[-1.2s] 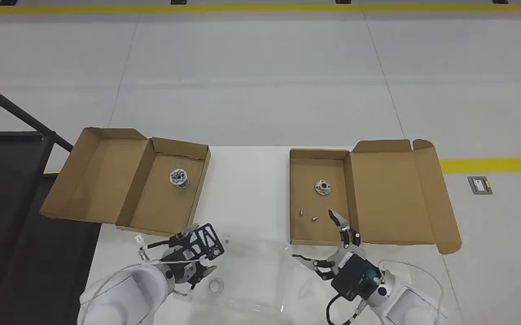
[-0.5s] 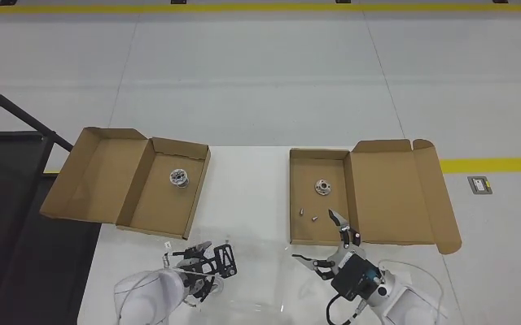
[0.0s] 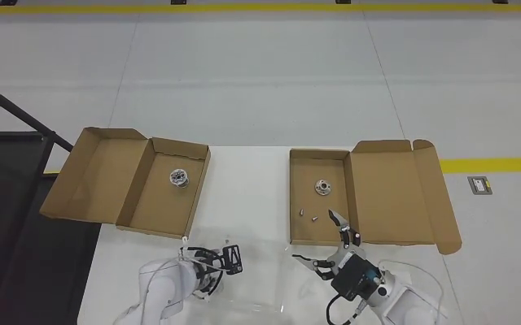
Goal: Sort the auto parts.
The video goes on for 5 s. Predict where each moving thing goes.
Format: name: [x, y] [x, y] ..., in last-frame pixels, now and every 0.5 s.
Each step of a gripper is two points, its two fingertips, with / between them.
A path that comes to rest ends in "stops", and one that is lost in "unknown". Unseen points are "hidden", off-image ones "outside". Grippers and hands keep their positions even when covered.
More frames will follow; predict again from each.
silver metal ring: [216, 286] [216, 286] [216, 286] [214, 279] [206, 264] [197, 246] [175, 215] [157, 196] [154, 195] hidden hidden
robot's left gripper: [213, 246]/[220, 284] [215, 253]/[219, 289] [217, 263]/[219, 283] [217, 266]/[218, 274] [219, 254]/[219, 255] [193, 229]/[193, 230] [177, 209]/[177, 209] [145, 189]/[146, 189] [149, 193]/[149, 193] [140, 186]/[161, 192] [150, 180]/[170, 187]

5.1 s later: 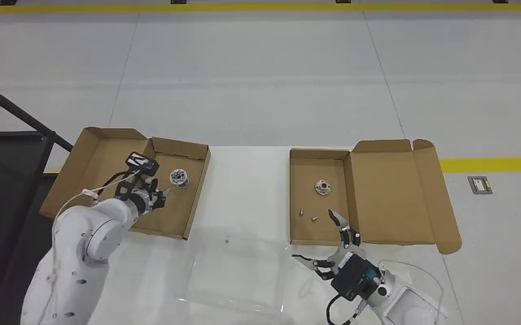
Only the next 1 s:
robot's left gripper: [153, 183]/[173, 191] [163, 206]/[188, 238] [165, 217]/[185, 266]

